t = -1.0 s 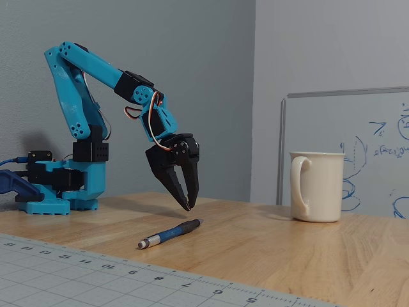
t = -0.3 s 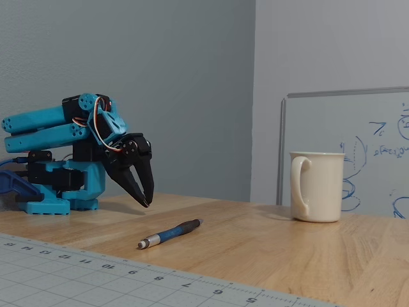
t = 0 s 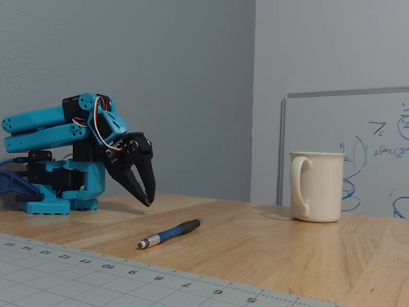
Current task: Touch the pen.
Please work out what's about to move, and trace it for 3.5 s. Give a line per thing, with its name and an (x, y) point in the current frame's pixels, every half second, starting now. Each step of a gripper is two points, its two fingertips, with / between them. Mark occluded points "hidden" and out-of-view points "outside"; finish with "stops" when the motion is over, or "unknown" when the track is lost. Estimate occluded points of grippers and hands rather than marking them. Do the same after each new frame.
gripper: (151, 204)/(151, 204) (180, 177)/(180, 177) (194, 199)/(194, 199) (188, 213)/(189, 213) (192, 219)/(192, 219) (193, 218)/(193, 218) (196, 224)/(196, 224) (196, 224)/(196, 224)

